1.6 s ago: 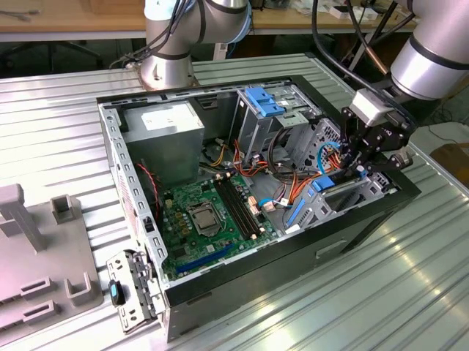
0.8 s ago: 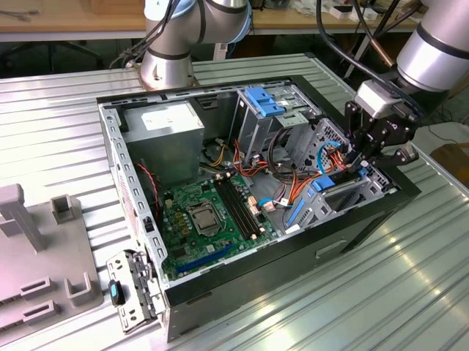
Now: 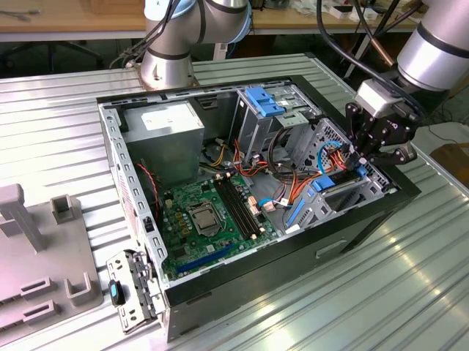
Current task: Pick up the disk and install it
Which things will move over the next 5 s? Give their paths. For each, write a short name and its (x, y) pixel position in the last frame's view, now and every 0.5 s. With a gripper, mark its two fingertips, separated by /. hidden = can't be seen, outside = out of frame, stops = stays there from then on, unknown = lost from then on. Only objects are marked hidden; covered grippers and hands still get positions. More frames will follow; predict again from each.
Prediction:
gripper: (355, 164)/(355, 164) (355, 164)/(355, 164) (355, 164)/(355, 164) (361, 156)/(361, 156) (364, 151)/(365, 151) (356, 139)/(365, 148) (345, 135)/(353, 143) (348, 141)/(357, 148) (344, 140)/(353, 147) (346, 142)/(354, 149) (348, 144)/(351, 147)

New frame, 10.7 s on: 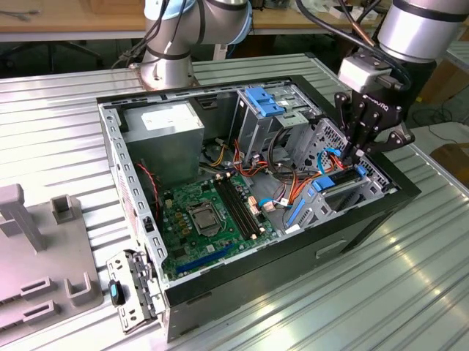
gripper: (350, 157)/(353, 159) (347, 155)/(350, 158) (349, 160)/(352, 163) (349, 161)/(352, 164) (347, 163)/(350, 166) (346, 165)/(349, 168) (345, 166)/(348, 168) (345, 166)/(347, 169) (343, 166)/(346, 169) stops

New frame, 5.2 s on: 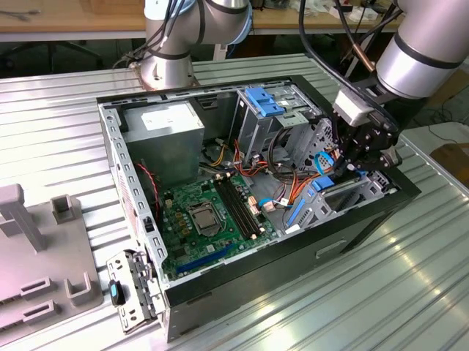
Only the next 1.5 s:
gripper: (339, 166)/(341, 168) (339, 167)/(342, 170) (342, 160)/(347, 166) (347, 152)/(353, 158)

